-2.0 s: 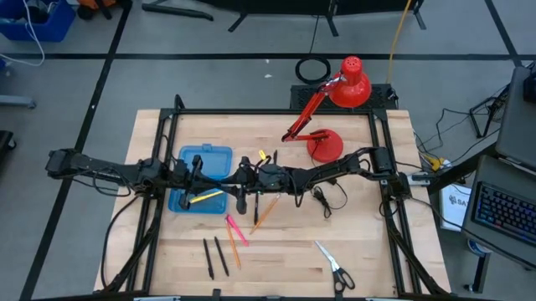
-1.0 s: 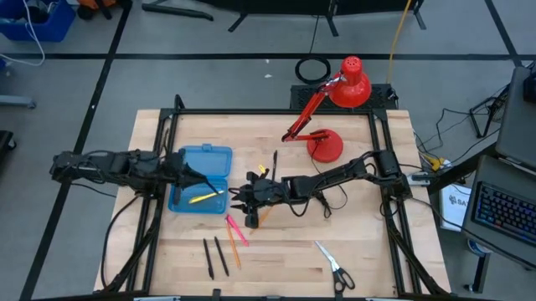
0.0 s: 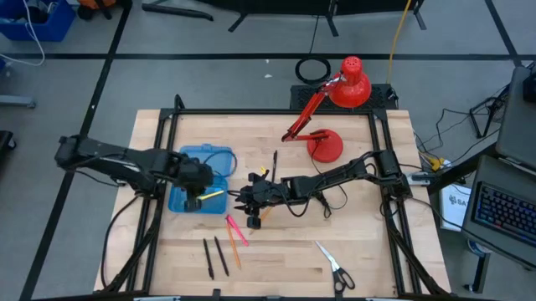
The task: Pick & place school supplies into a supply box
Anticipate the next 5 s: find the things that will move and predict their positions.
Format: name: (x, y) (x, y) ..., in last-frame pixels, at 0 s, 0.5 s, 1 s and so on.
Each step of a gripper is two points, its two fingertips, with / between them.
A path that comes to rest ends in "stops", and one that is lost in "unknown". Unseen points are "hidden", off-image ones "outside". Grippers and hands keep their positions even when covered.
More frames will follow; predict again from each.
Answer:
robot's left gripper: (204, 190)/(204, 192) (207, 197)/(207, 199) (208, 203)/(208, 205) (210, 201)/(209, 207) (207, 196)/(207, 204) (214, 183)/(213, 192) (213, 183)/(212, 192) (215, 195)/(213, 204) stops
robot's right gripper: (233, 207)/(234, 201) (233, 208)/(234, 202) (233, 208)/(234, 202) (233, 208)/(234, 202) (233, 208)/(234, 202) (233, 203)/(234, 198) (241, 191)/(243, 186) (257, 174)/(262, 170) (258, 167)/(263, 165) (257, 166)/(263, 164) (261, 166)/(268, 164)

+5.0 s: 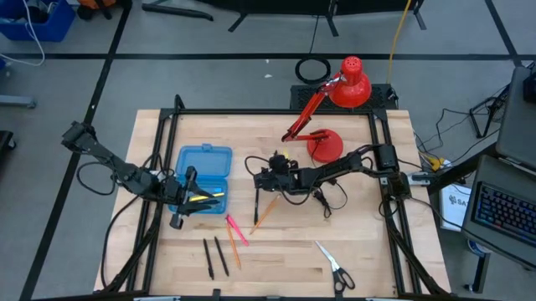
black pen: (275, 166) (275, 166) (275, 166) (274, 165) (272, 166) (267, 171) (260, 177) (252, 183) (247, 194) (242, 202) (238, 204)
robot's right gripper: (261, 166)/(268, 164) (265, 171)/(273, 168) (269, 172)/(277, 170) (268, 174)/(276, 171) (273, 175)/(274, 175) (267, 178)/(268, 178) (262, 183)/(262, 183) (257, 188)/(257, 188) (251, 202)/(252, 201) (249, 206)/(250, 205) (242, 212)/(243, 211)

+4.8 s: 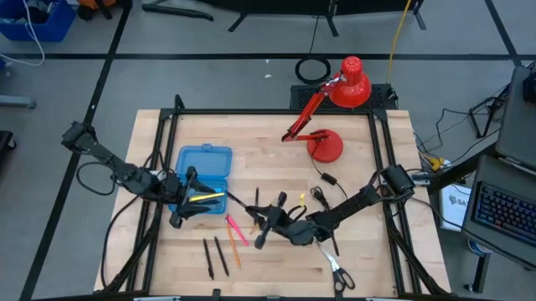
black pen: (240, 203) (235, 206) (231, 207) (230, 205) (228, 202) (227, 202) (226, 200) (225, 194) (218, 192) (201, 190) (193, 196)
robot's left gripper: (215, 192)/(210, 210) (215, 191)/(209, 209) (217, 190)/(212, 207) (221, 190)/(217, 208) (221, 194)/(220, 199) (221, 197)/(220, 200) (222, 195)/(221, 198) (223, 189)/(222, 192) (217, 186)/(217, 188) (200, 178)/(200, 180) (196, 185)/(197, 187)
robot's right gripper: (246, 209)/(247, 208) (240, 212)/(240, 211) (236, 207)/(236, 206) (234, 204)/(234, 203) (233, 205)/(233, 204) (233, 205)/(233, 204) (232, 202)/(232, 201) (231, 194)/(232, 192) (230, 190)/(232, 185) (230, 185)/(231, 180) (233, 199)/(234, 193)

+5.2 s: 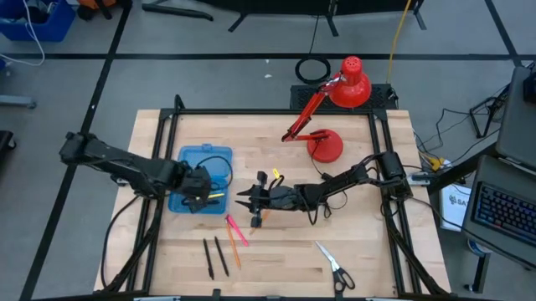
robot's left gripper: (196, 188)/(197, 190) (202, 187)/(204, 192) (204, 180)/(207, 187) (208, 173)/(212, 179) (216, 175)/(220, 180) (220, 194)/(223, 201) (217, 197)/(220, 205) (217, 189)/(220, 196) (219, 186)/(222, 194) (221, 175)/(224, 183) (221, 165)/(225, 172)
robot's right gripper: (235, 200)/(236, 194) (235, 198)/(236, 192) (237, 178)/(238, 173) (235, 188)/(236, 183) (242, 219)/(243, 214) (244, 223)/(245, 217) (254, 226)/(255, 220) (268, 223)/(268, 219) (270, 227)/(270, 225) (272, 222)/(271, 220) (275, 208)/(273, 202)

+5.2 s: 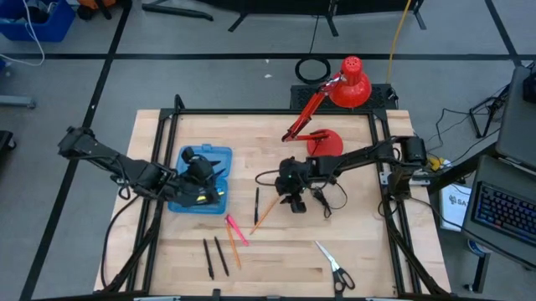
black pen: (256, 206) (256, 206) (257, 206) (242, 192) stops
orange pencil: (265, 214) (265, 214) (265, 216) (257, 206) (257, 206) (250, 196) stops
robot's right gripper: (278, 203)/(277, 196) (279, 202)/(277, 197) (278, 201)/(276, 196) (278, 203)/(278, 202) (277, 206)/(277, 206) (274, 202)/(274, 202) (272, 204)/(272, 204) (264, 203)/(264, 203) (260, 201)/(260, 201) (257, 184)/(257, 180) (259, 192)/(257, 182)

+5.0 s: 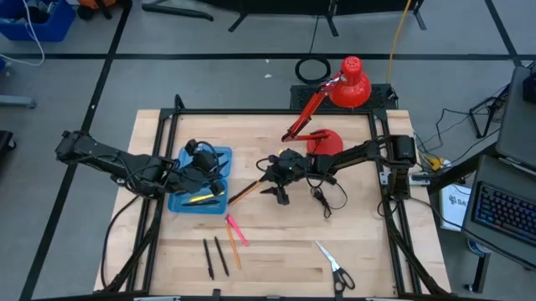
orange pencil: (248, 192) (248, 194) (248, 196) (249, 198) (249, 204) (250, 209) (250, 204) (250, 195) stops
robot's right gripper: (259, 192)/(257, 182) (261, 188)/(260, 178) (262, 188)/(261, 179) (265, 193)/(264, 188) (265, 201)/(265, 200) (265, 205)/(265, 204) (264, 202)/(264, 202) (258, 194)/(258, 192) (258, 196)/(257, 187) (262, 190)/(261, 181) (261, 193)/(260, 184)

